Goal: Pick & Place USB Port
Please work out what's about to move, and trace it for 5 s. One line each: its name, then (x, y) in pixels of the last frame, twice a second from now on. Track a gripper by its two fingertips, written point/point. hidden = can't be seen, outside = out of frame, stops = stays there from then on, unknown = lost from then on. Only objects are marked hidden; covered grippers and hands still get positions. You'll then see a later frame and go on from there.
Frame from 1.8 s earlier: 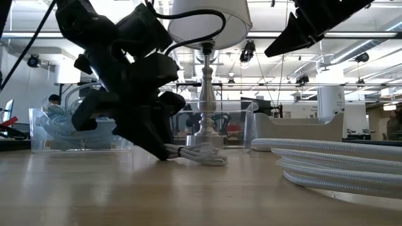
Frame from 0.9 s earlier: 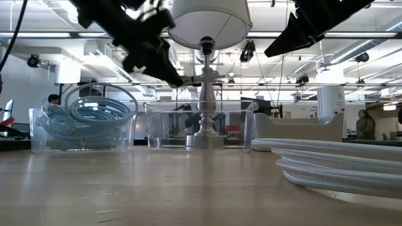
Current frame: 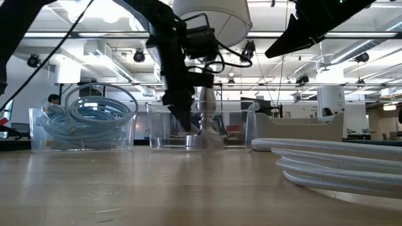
white bundled USB cable: (205, 138) (203, 143) (199, 144) stops
pinkish bundled USB cable: hidden hidden hidden hidden hidden hidden hidden hidden (76, 85) (168, 59) (168, 82)
robot's left gripper: (186, 129)/(186, 130) (189, 119)/(189, 121) (183, 103)/(181, 104) (139, 57)/(133, 54) outside outside outside outside (120, 63)/(119, 63) (186, 51)/(186, 51) (173, 100)/(173, 101)
robot's right gripper: (266, 55)/(267, 56) (267, 57)/(268, 58) (268, 58)/(269, 59) (268, 59)/(269, 59) (268, 59)/(269, 59) (269, 62)/(270, 62) (270, 63)/(270, 62) (270, 63)/(270, 63) (271, 69)/(271, 70) (272, 70)/(271, 71) (274, 74)/(273, 75)

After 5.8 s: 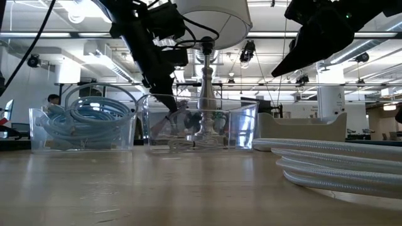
pinkish bundled USB cable: (168, 119) (175, 135) (179, 144) stops
light gray bundled USB cable: hidden hidden hidden hidden hidden hidden hidden hidden hidden (286, 43) (215, 68)
robot's left gripper: (173, 109)/(173, 109) (172, 114)/(173, 114) (182, 108)/(183, 108) (188, 77)/(190, 77) (179, 51)/(180, 50) (178, 57)/(179, 56) stops
robot's right gripper: (274, 74)/(273, 75) (274, 74)/(273, 75) (274, 74)/(273, 75) (272, 73)/(271, 74) (273, 44)/(269, 53) (340, 49)/(328, 72) outside outside outside (292, 55)/(291, 55) (219, 75)/(219, 75)

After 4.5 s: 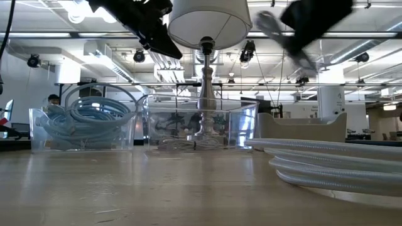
light gray bundled USB cable: (286, 43) (215, 68) (218, 114) (220, 138) (217, 144) stops
coiled white braided cable: (344, 167) (344, 167) (344, 167) (344, 167) (344, 167) (344, 167) (344, 167) (344, 167) (339, 162) (340, 165) (344, 125)
robot's left gripper: (178, 57)/(179, 56) (178, 57)/(179, 56) (175, 65)/(176, 64) (173, 68)/(174, 68) (173, 69)/(174, 68) (173, 69)/(174, 69) (173, 69)/(174, 69) (180, 61)/(181, 60) stops
robot's right gripper: (292, 55)/(291, 55) (219, 75)/(219, 75) (223, 117)/(223, 117) (222, 130)/(222, 130) (219, 102)/(218, 103) (239, 63)/(236, 68) (304, 101)/(302, 108) (349, 135)/(347, 140) (328, 161)/(325, 160) (315, 154)/(315, 154) (318, 96)/(318, 96)

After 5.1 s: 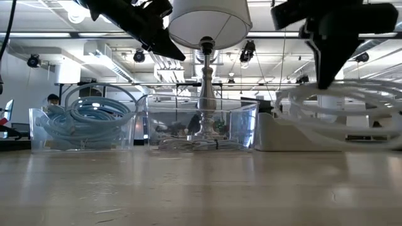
coiled white braided cable: (344, 115) (311, 82) (303, 93) (299, 112) (299, 126) stops
robot's left gripper: (182, 58)/(182, 58) (181, 59)/(182, 59) (181, 59)/(182, 59) (181, 59)/(182, 59) (181, 59)/(182, 59) (181, 59)/(182, 59) (175, 67)/(175, 66) (111, 85)/(106, 84) (16, 89)/outside outside outside
robot's right gripper: (321, 87)/(321, 86) (305, 57)/(305, 56) (308, 65)/(308, 64) (301, 96)/(302, 96) (301, 102)/(303, 99) (285, 88)/(289, 83) (264, 68)/(268, 65) (225, 53)/(227, 53) (227, 58)/(228, 57) stops

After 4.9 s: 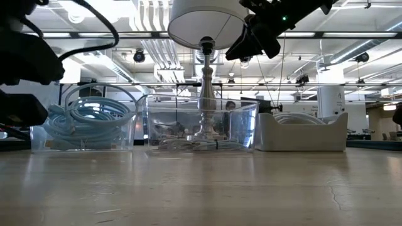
coiled white HDMI cable: hidden hidden hidden (10, 164) (18, 161) (17, 159) (14, 161) (14, 161) (40, 137) (97, 99) (147, 74)
robot's left gripper: outside outside outside (29, 155)/(12, 159) (27, 147)/(10, 147) (18, 142)/outside (9, 151)/outside (1, 165)/outside (32, 152)/(28, 153) (137, 77)/(136, 78) (168, 40)/(169, 42)
robot's right gripper: (227, 58)/(227, 56) (227, 58)/(227, 55) (227, 58)/(227, 55) (227, 58)/(227, 56) (227, 58)/(227, 55) (227, 58)/(227, 55) (227, 58)/(227, 56) (227, 58)/(227, 56) (226, 57)/(226, 54) (216, 30)/(213, 30) (211, 16)/(210, 23)

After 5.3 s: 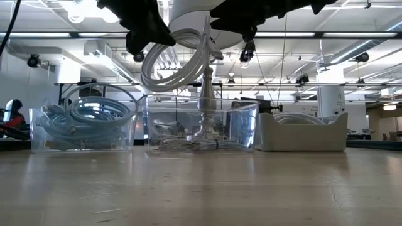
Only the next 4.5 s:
coiled white HDMI cable: (178, 58) (187, 43) (194, 46) (200, 48) (217, 49) (266, 59) (293, 88) (295, 106) (300, 115) (305, 118)
robot's left gripper: (172, 39)/(172, 41) (173, 29)/(174, 30) (178, 29)/(180, 30) (177, 32)/(179, 34) (175, 31)/(179, 36) (174, 33)/(179, 39) stops
robot's right gripper: (211, 16)/(211, 25) (212, 18)/(212, 28) (206, 26)/(207, 32) (207, 31)/(208, 33) (221, 37)/(222, 39) (268, 38)/(269, 40) (297, 76)/(297, 77) (291, 79)/(290, 80) (291, 100)/(290, 102) (295, 102)/(295, 101)

